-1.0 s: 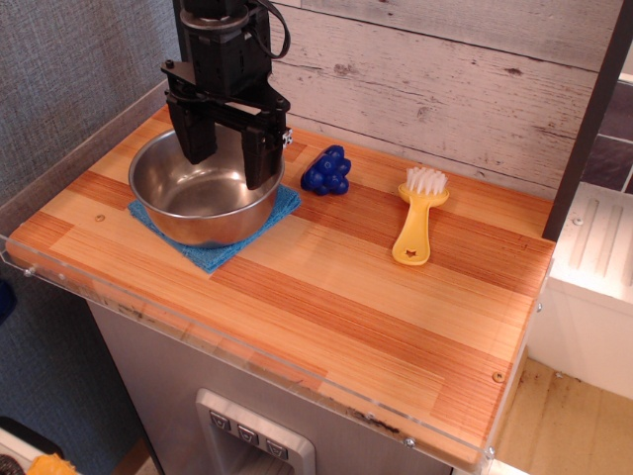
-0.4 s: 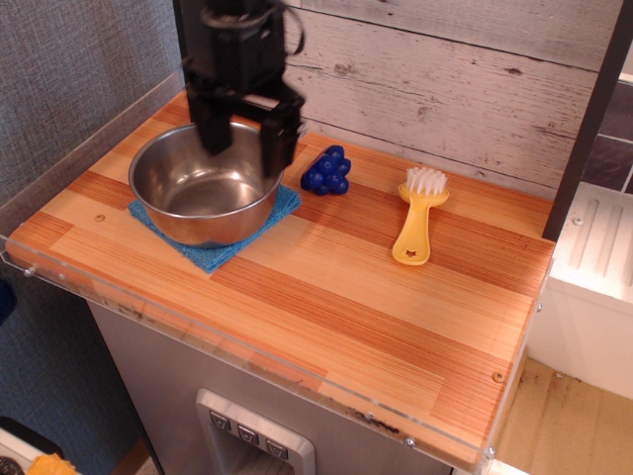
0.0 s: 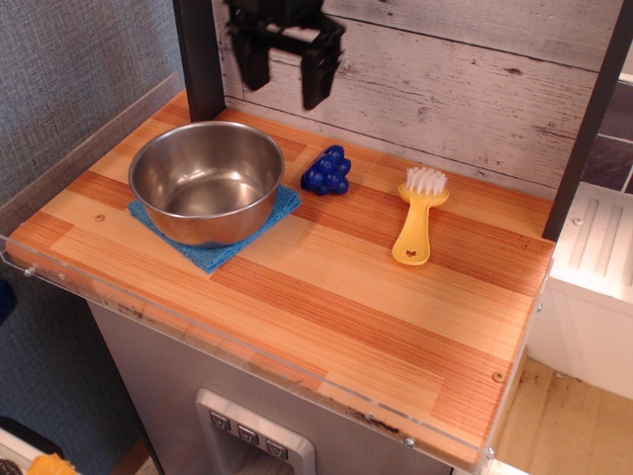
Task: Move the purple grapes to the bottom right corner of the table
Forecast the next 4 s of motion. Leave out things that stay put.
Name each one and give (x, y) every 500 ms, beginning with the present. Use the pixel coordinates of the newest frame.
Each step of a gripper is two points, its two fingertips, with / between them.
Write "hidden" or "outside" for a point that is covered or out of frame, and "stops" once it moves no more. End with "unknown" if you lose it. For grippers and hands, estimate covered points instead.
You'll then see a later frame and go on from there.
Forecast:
blue toy grapes: (327, 172) (327, 172) (327, 172) (326, 171) (340, 154) (368, 245) (397, 322) (400, 326) (409, 333)
black robot gripper: (257, 87)/(313, 106) (285, 121)/(338, 144) (292, 152)/(342, 178) (303, 166)/(342, 186) (320, 147)/(353, 165) (351, 237)/(383, 259) (382, 308)/(411, 339) (373, 296)/(406, 330) (319, 224)/(375, 268)

